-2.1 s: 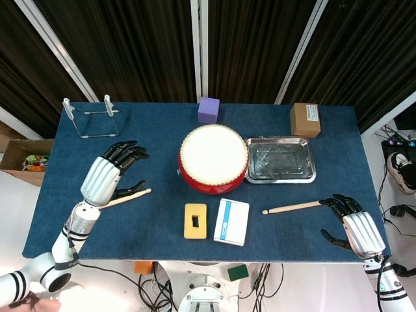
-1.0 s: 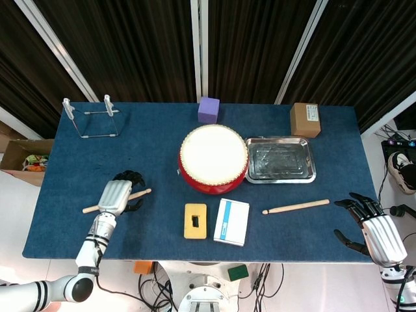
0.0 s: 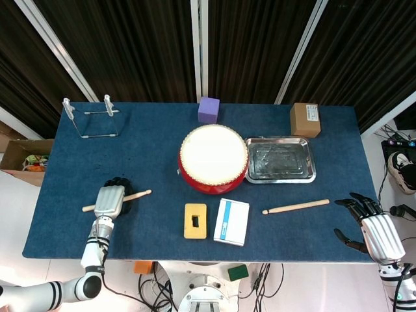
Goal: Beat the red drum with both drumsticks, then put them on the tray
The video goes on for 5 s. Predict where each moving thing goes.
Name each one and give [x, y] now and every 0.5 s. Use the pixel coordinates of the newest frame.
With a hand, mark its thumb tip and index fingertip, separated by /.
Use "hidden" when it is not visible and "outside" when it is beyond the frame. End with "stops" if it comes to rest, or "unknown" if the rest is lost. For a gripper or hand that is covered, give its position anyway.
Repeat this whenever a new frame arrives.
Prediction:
wooden drumstick: [117, 201] [120, 193] [112, 187] [104, 184] [99, 188] [94, 193] [82, 199] [89, 200] [92, 201] [92, 199] [97, 192]
left robot hand: [129, 200]/[129, 188] [131, 194]/[131, 186] [117, 186]/[120, 182] [105, 181]/[112, 182] [102, 180]/[109, 183] [100, 185]/[103, 193] [104, 192]/[97, 194] [115, 200]/[104, 200] [118, 201]/[105, 203] [115, 198]/[103, 200] [113, 194]/[104, 191]
right robot hand: [335, 229]/[335, 201] [334, 229]/[334, 201] [333, 228]/[333, 200] [334, 227]/[335, 200] [335, 227]/[336, 200] [336, 226]/[336, 199] [336, 226]/[337, 199] [337, 226]/[339, 199] [339, 226]/[341, 199] [336, 227]/[337, 199] [320, 226]/[318, 200]

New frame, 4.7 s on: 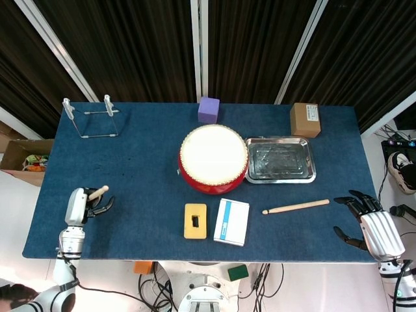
wooden drumstick: [92, 197] [100, 189] [110, 183] [106, 184] [99, 185] [90, 186] [90, 186] [90, 187] stops
wooden drumstick: [296, 207] [296, 207] [296, 207] [296, 207] [293, 207] [294, 207] [289, 197] [291, 193] [294, 198] [289, 197] [280, 198]
left robot hand: [113, 197]/[100, 198] [114, 193]/[107, 187] [121, 188]/[116, 180] [118, 188]/[112, 181] [113, 188]/[106, 182] [105, 188]/[98, 183] [105, 188]/[98, 183] [105, 190]/[97, 184] stops
right robot hand: [334, 227]/[334, 200] [311, 226]/[307, 201] [289, 220]/[282, 201] [283, 215]/[276, 200] [281, 213]/[276, 201] [282, 212]/[280, 201] [287, 197]/[282, 187] [288, 192]/[281, 180] [278, 199]/[272, 187] [262, 202]/[266, 195] [259, 197]/[266, 197]

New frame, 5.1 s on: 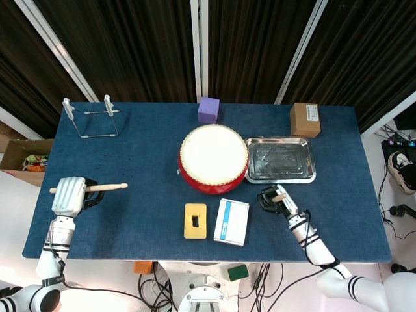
wooden drumstick: [88, 189] [97, 179] [119, 159] [138, 148] [150, 147] [157, 149] [155, 148] [160, 149] [165, 150] [164, 149] [125, 139]
wooden drumstick: [278, 199] [275, 198] [282, 168] [269, 147] [264, 142] [264, 142] [264, 146] [264, 143] [263, 146] [280, 141] [313, 156]
left robot hand: [103, 191]/[96, 185] [108, 184]/[104, 177] [128, 164]/[124, 157] [146, 154]/[142, 146] [156, 153]/[154, 145] [161, 155]/[159, 147] [159, 154]/[157, 146] [163, 154]/[162, 146] [168, 156]/[167, 147] [168, 155]/[166, 146] [134, 145]/[130, 136]
right robot hand: [259, 196]/[265, 198] [269, 202]/[268, 195] [277, 175]/[276, 165] [266, 154]/[265, 144] [262, 148]/[261, 139] [262, 148]/[260, 139] [262, 152]/[260, 143] [262, 150]/[261, 141] [262, 152]/[260, 143] [278, 148]/[276, 138] [310, 162]/[311, 153]

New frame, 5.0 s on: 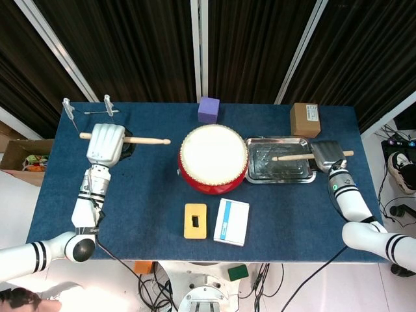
wooden drumstick: [125, 139] [124, 143] [125, 145] [137, 148] [159, 146] [168, 146] [171, 145] [170, 145] [168, 144] [170, 144] [177, 143]
wooden drumstick: [313, 156] [291, 157] [283, 162] stops
left robot hand: [134, 145]/[130, 136] [133, 148]/[129, 140] [134, 151]/[130, 141] [145, 154]/[142, 145] [164, 152]/[161, 143] [172, 151]/[170, 143] [176, 151]/[174, 142] [177, 151]/[175, 142] [178, 151]/[177, 140] [175, 155]/[179, 131] [170, 156]/[176, 122]
right robot hand: [310, 162]/[311, 153] [290, 164]/[289, 154] [287, 171]/[282, 137] [275, 166]/[270, 136] [242, 161]/[236, 137] [215, 156]/[211, 139] [205, 155]/[202, 142] [202, 154]/[198, 142] [199, 153]/[197, 142] [200, 153]/[197, 142] [205, 153]/[203, 142]

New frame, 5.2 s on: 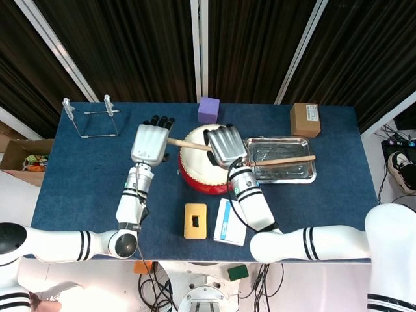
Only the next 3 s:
wooden drumstick: [181, 143] [222, 148] [277, 158] [295, 169] [287, 173] [284, 176] [284, 175]
left robot hand: [168, 155]/[173, 119] [143, 152]/[141, 114] [115, 154]/[106, 117] [99, 157]/[86, 121] [85, 161]/[68, 128] [65, 173]/[47, 140] [52, 182]/[36, 146]
right robot hand: [209, 152]/[206, 142] [251, 158]/[249, 146] [304, 169]/[303, 156] [320, 177]/[318, 164] [311, 175]/[306, 157] [317, 173]/[313, 143] [334, 173]/[333, 134]

